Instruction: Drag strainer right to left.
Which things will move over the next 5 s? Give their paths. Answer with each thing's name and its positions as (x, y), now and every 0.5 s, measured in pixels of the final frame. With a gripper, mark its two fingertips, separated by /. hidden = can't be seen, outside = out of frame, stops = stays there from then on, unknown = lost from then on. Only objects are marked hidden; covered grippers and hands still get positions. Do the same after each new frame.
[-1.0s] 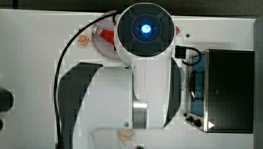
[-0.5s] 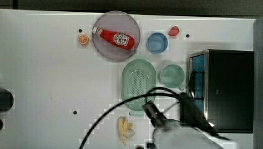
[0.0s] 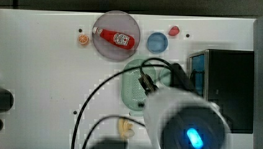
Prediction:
green oval strainer: (139, 85) (139, 85) (139, 85) (138, 85) (133, 87) (126, 87) (115, 87) (98, 86) (85, 86) (72, 86) (58, 87)
gripper: (162, 110)/(146, 85) (138, 104)/(131, 86) (135, 103)/(132, 85) (134, 98)/(132, 82) (124, 102)/(122, 85) (114, 100)/(113, 84) (102, 101)/(101, 85) (85, 100)/(85, 83) (68, 95)/(68, 79) (55, 97)/(56, 81) (50, 101)/(51, 84)

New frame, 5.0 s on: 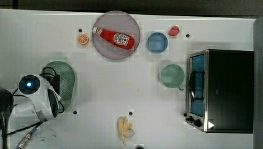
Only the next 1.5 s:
gripper: (49, 101)/(50, 84) (44, 103)/(45, 86) (56, 91)/(50, 72) (148, 73)/(134, 48)

